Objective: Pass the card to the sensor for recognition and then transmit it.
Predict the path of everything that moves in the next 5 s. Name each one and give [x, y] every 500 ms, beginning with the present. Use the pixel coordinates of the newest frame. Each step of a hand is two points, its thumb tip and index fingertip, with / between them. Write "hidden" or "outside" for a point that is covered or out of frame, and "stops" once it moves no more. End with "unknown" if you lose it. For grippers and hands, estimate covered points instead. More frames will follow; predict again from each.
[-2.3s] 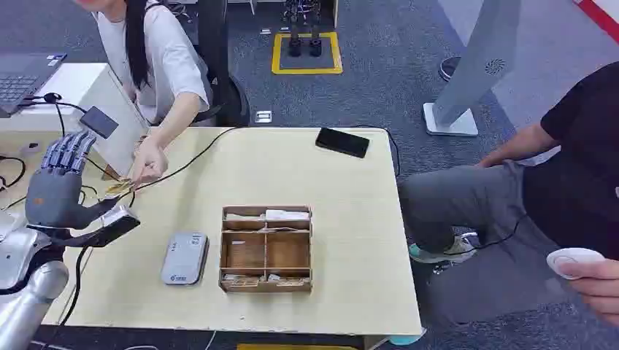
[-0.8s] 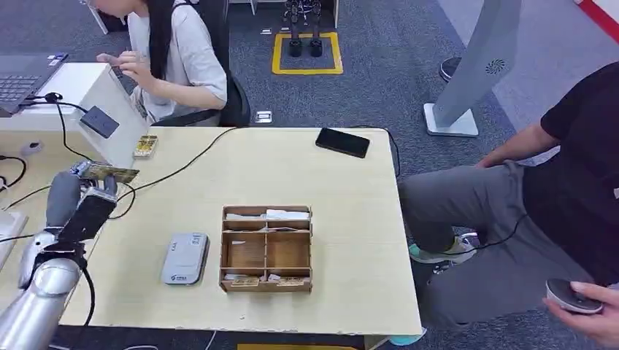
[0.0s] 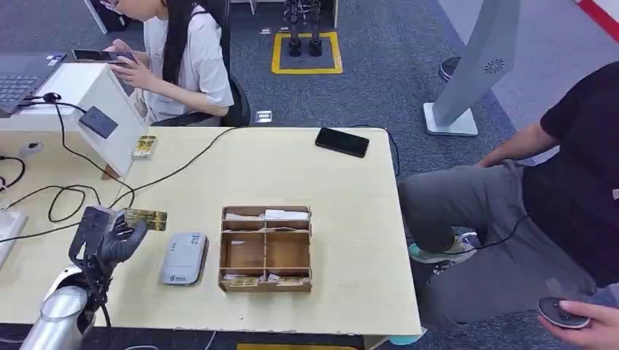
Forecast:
gold patterned card: [143, 219] [148, 248] [151, 258] [152, 255] [151, 248] [155, 246] [162, 248] stops
silver card reader: [184, 258] [184, 258] [184, 258] [184, 258] [184, 258] [184, 258] [184, 258] [184, 258] [187, 257] [202, 254] [215, 250]
dark smartphone: [103, 56] [107, 57] [106, 58] [105, 57] [105, 58] [106, 59] [107, 60] [114, 67] [130, 81] [136, 90] [141, 98]
white handheld controller: [564, 313] [560, 310] [554, 305] [549, 298] [544, 288] [534, 283] [520, 285] [509, 290] [501, 294] [502, 288] [513, 282]
robot hand: [143, 223]/[132, 215] [147, 252]/[135, 244] [150, 260]/[139, 254] [151, 257]/[140, 250] [150, 251]/[139, 244] [154, 249]/[143, 243] [161, 251]/[150, 244] [165, 252]/[154, 245] [164, 251]/[154, 244] [169, 251]/[160, 243] [171, 249]/[163, 241]
woman's right-side hand: [123, 58]/[113, 58] [126, 59]/[114, 58] [125, 58]/[112, 60] [122, 57]/[109, 63] [122, 58]/[110, 64] [124, 61]/[114, 66] [131, 62]/[123, 68] [138, 88]/[132, 95] [142, 139]/[138, 149] [139, 142]/[137, 153] [150, 158]/[153, 168]
woman's left-side hand: [105, 49]/[103, 58] [108, 50]/[104, 59] [109, 51]/[104, 60] [108, 51]/[104, 59] [110, 50]/[104, 60] [110, 51]/[105, 61] [110, 53]/[107, 63] [113, 61]/[113, 70] [119, 75]/[123, 85] [126, 84]/[129, 94] [131, 92]/[134, 101]
man's hand with wristwatch: [560, 304]/[538, 317] [557, 300]/[535, 314] [551, 296]/[529, 310] [547, 290]/[523, 303] [541, 280]/[518, 292] [530, 273]/[510, 286] [517, 276]/[499, 291] [504, 280]/[491, 298] [494, 282]/[485, 305] [496, 278]/[484, 297] [511, 273]/[492, 289]

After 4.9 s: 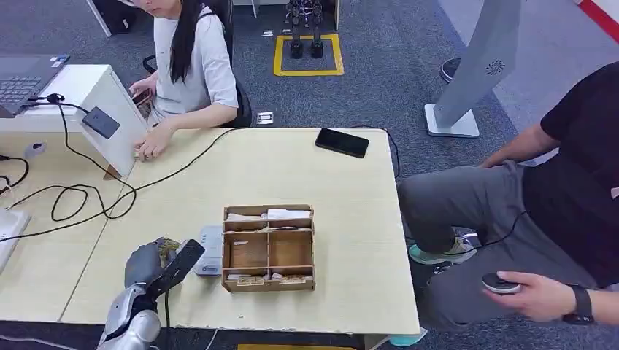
gold patterned card: [166, 250] [166, 235] [132, 203] [159, 210] [154, 223] [161, 235] [172, 246] [183, 246] [193, 243] [192, 246] [174, 217]
silver card reader: [214, 250] [219, 249] [196, 257] stops
dark smartphone: [140, 98] [142, 102] [143, 108] stops
white handheld controller: [502, 283] [552, 275] [548, 241] [545, 258] [536, 262] [522, 256] [506, 246] [494, 251] [484, 260] [482, 270] [486, 253]
robot hand: [172, 251]/[164, 243] [166, 238]/[155, 233] [131, 208]/[118, 203] [155, 214]/[143, 205] [152, 227]/[142, 218] [162, 239]/[151, 229] [174, 251]/[164, 240] [183, 249]/[176, 237] [192, 244]/[188, 232] [194, 247]/[191, 236] [175, 219]/[169, 211]
woman's right-side hand: [136, 145]/[136, 156] [201, 207]/[211, 214] [179, 222]/[186, 238] [176, 160]/[179, 166] [179, 194]/[187, 201] [189, 200]/[195, 206] [201, 198]/[203, 203] [197, 192]/[199, 199] [190, 187]/[193, 194] [191, 186]/[194, 192] [186, 178]/[192, 189]
man's hand with wristwatch: [498, 275]/[484, 291] [555, 263]/[523, 277] [545, 226]/[521, 237] [540, 246]/[518, 257] [532, 253]/[510, 264] [521, 248]/[497, 259] [509, 240]/[483, 249] [496, 245]/[473, 255] [484, 253]/[464, 265] [483, 263]/[463, 276] [485, 244]/[466, 257]

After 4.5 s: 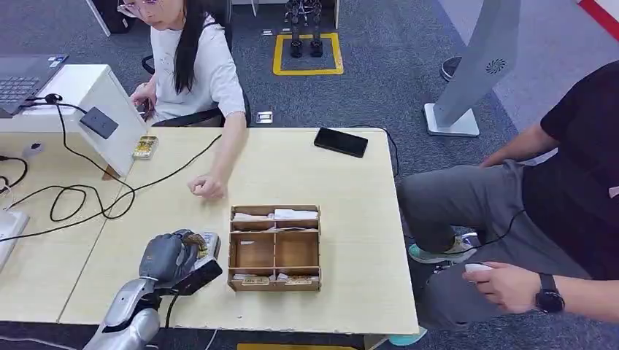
gold patterned card: [192, 246] [174, 217] [156, 189] [136, 164] [123, 150] [127, 150] [137, 143] [145, 139] [143, 147] stops
dark smartphone: [142, 109] [142, 109] [142, 109] [141, 108] [140, 108] [138, 108] [124, 85] [113, 62] [116, 48] stops
white handheld controller: [482, 270] [486, 253] [491, 236] [494, 227] [520, 226] [597, 213] hidden hidden [604, 232] [561, 225] [535, 232]
robot hand: [194, 247]/[191, 236] [175, 219]/[169, 211] [156, 192]/[147, 185] [136, 167]/[124, 161] [123, 154]/[111, 147] [127, 156]/[114, 148] [151, 181]/[117, 144] [174, 219]/[125, 161] [196, 302]/[166, 248] [237, 340]/[232, 286] [253, 335]/[258, 284]
woman's right-side hand: [191, 186]/[194, 192] [186, 178]/[192, 189] [182, 171]/[190, 186] [165, 159]/[171, 173] [142, 147]/[143, 154] [143, 148]/[144, 155] [139, 141]/[142, 147] [137, 138]/[139, 143] [139, 146]/[133, 155] [136, 145]/[133, 152] [137, 144]/[134, 149]
woman's left-side hand: [131, 99]/[135, 108] [131, 98]/[135, 108] [131, 98]/[135, 108] [130, 98]/[135, 108] [129, 98]/[134, 108] [128, 98]/[133, 108] [120, 73]/[121, 85] [114, 52]/[113, 63] [116, 42]/[113, 54] stops
man's hand with wristwatch: [483, 263]/[463, 276] [485, 244]/[466, 257] [487, 224]/[469, 238] [490, 215]/[471, 229] [520, 215]/[495, 226] [600, 205]/[568, 209] outside outside [608, 226]/[587, 228] [567, 222]/[544, 223] [542, 229]/[521, 231]

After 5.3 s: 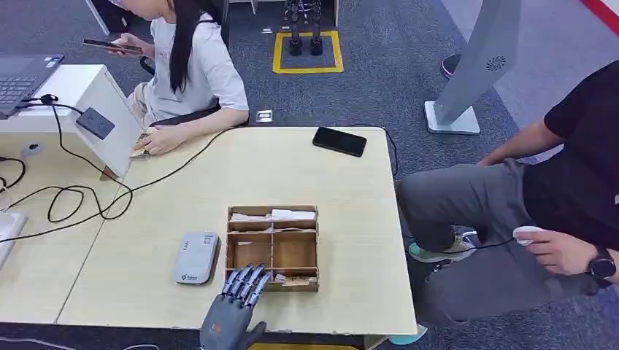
dark smartphone: [112, 46] [112, 47] [112, 45] [112, 45] [111, 47] [111, 48] [112, 47] [110, 49] [108, 55] [110, 57] [119, 64]
white handheld controller: [529, 236] [531, 230] [538, 227] [532, 237] [530, 238] [532, 234] [531, 233] [528, 236] [543, 234] [597, 222] [572, 217]
robot hand: [263, 324]/[270, 274] [268, 316]/[270, 268] [273, 308]/[272, 255] [267, 305]/[263, 252] [260, 300]/[256, 248] [257, 297]/[253, 246] [259, 297]/[256, 246] [260, 295]/[258, 252] [253, 283]/[257, 273] [236, 260]/[241, 251] [146, 159]/[156, 151]
woman's right-side hand: [137, 143]/[134, 149] [136, 142]/[133, 147] [137, 142]/[133, 147] [138, 142]/[134, 148] [138, 142]/[135, 149] [139, 142]/[136, 149] [139, 144]/[136, 150] [140, 133]/[143, 138] [133, 84]/[126, 85] [128, 55]/[115, 62] [127, 62]/[118, 71]
woman's left-side hand: [112, 42]/[108, 52] [112, 43]/[108, 53] [112, 41]/[107, 51] [112, 41]/[107, 51] [112, 42]/[106, 53] [113, 42]/[108, 54] [114, 42]/[108, 54] [112, 43]/[107, 55] [110, 48]/[106, 60] [111, 52]/[110, 62] [111, 58]/[114, 68]
man's hand with wristwatch: [537, 231]/[516, 235] [539, 226]/[516, 229] [545, 223]/[524, 225] [539, 232]/[517, 236] [538, 234]/[516, 237] [540, 231]/[519, 234] [538, 229]/[516, 232] [536, 232]/[514, 237] [551, 230]/[529, 235] [610, 219]/[588, 224] [586, 211]/[561, 220]

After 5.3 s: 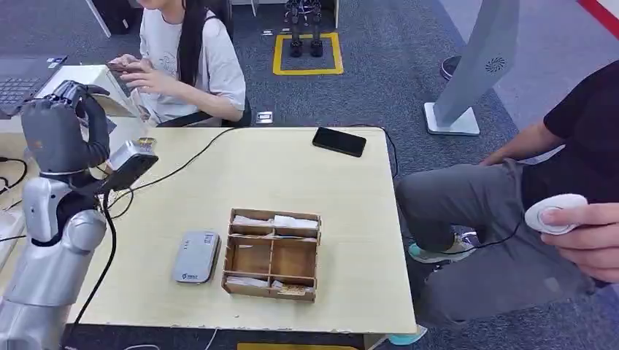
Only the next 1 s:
dark smartphone: [124, 69] [115, 67] [110, 66]
white handheld controller: [556, 214] [559, 228] [560, 237]
robot hand: [93, 99]/[104, 92] [92, 84]/[101, 76] [91, 75]/[99, 66]
woman's right-side hand: [127, 66]/[120, 76] [118, 81]/[115, 90] [113, 91]/[111, 99]
woman's left-side hand: [110, 62]/[116, 72] [105, 56]/[105, 66] [102, 52]/[99, 62]
man's hand with wristwatch: [573, 207]/[545, 218] [577, 219]/[549, 228] [579, 226]/[551, 235]

